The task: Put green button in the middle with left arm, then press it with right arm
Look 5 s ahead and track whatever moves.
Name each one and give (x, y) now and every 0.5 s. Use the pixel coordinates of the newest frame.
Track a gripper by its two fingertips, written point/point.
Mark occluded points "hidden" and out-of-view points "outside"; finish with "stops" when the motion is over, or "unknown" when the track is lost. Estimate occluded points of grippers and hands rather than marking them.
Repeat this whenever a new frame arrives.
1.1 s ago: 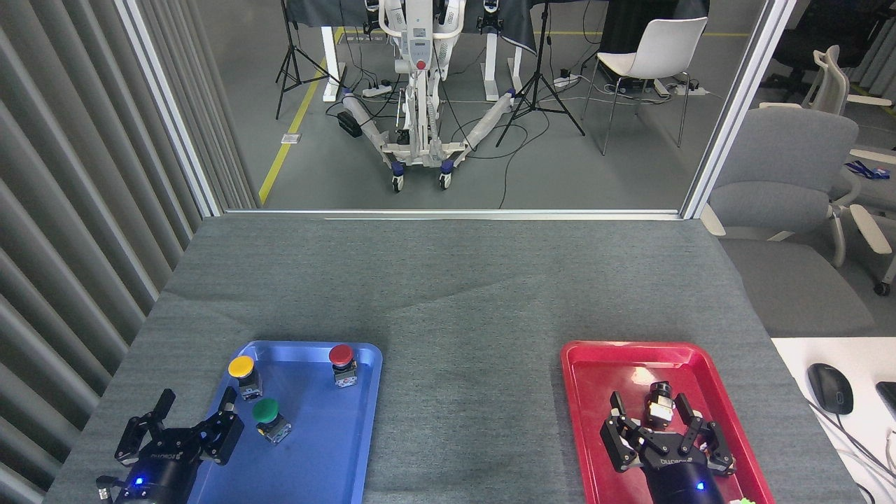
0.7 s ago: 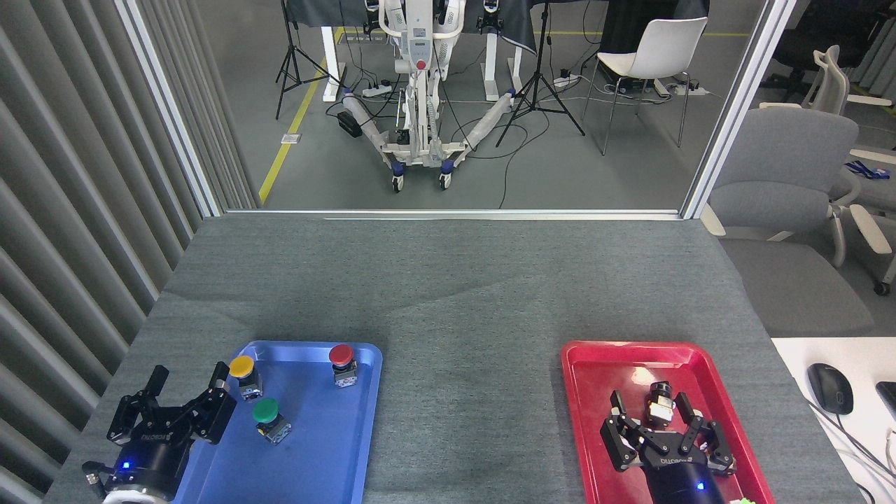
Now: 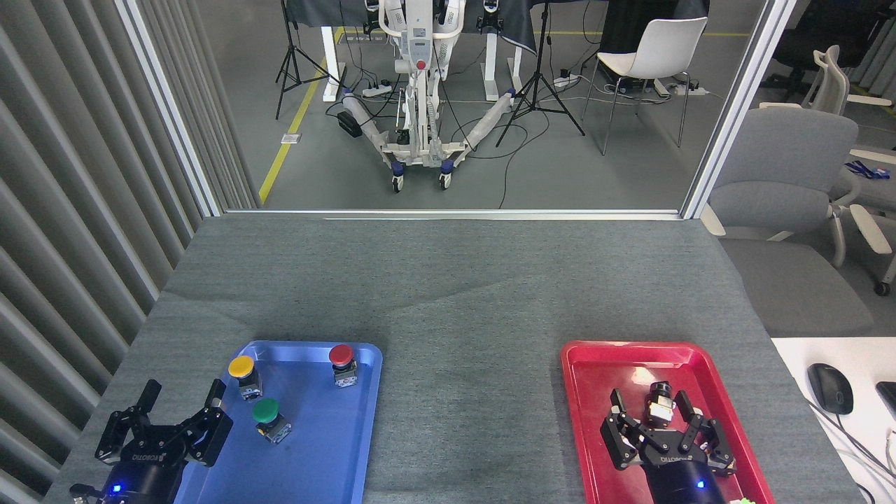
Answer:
green push button: (272, 419) (272, 419) (272, 419) (272, 419) (272, 419) (272, 419) (273, 419) (363, 391) (462, 416) (471, 431) (469, 434)
robot's left gripper: (156, 378)/(215, 377) (157, 396)/(217, 395) (158, 399)/(219, 399) (174, 397)/(232, 400) (225, 417)/(276, 430) (254, 419)/(300, 434) (284, 415)/(284, 415) (374, 379)/(374, 379) (488, 408)/(488, 408) (449, 416)/(490, 452) (402, 422)/(451, 452)

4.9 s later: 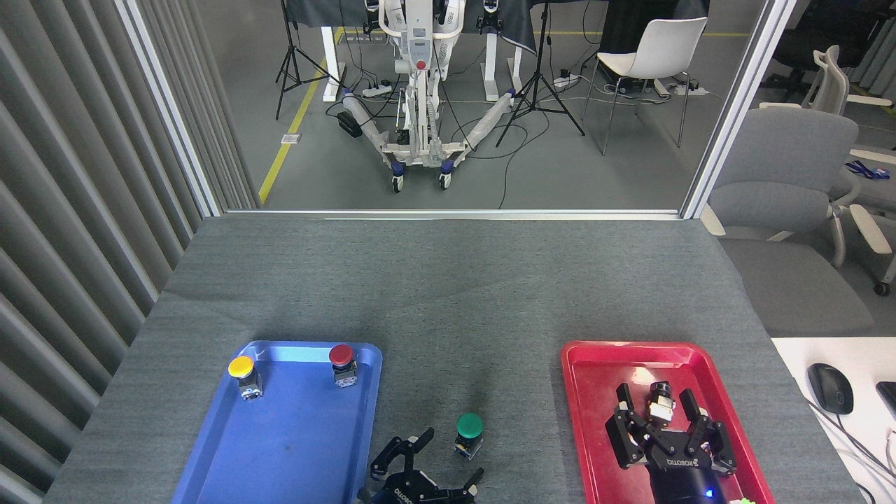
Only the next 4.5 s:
robot's left gripper: (434, 426)/(479, 461) (221, 422)/(281, 422) (174, 401)/(234, 396) (178, 362)/(238, 365) (185, 361)/(243, 370) (184, 359)/(241, 369) (194, 358)/(250, 372) (205, 349)/(259, 367) (185, 335)/(240, 351) (156, 318)/(211, 332)
robot's right gripper: (682, 391)/(624, 387) (615, 380)/(599, 381) (539, 387)/(529, 389) (484, 400)/(474, 403) (473, 417)/(463, 420) (472, 421)/(460, 424) (532, 384)/(473, 394) (631, 401)/(569, 401) (655, 410)/(592, 409) (659, 411)/(594, 411)

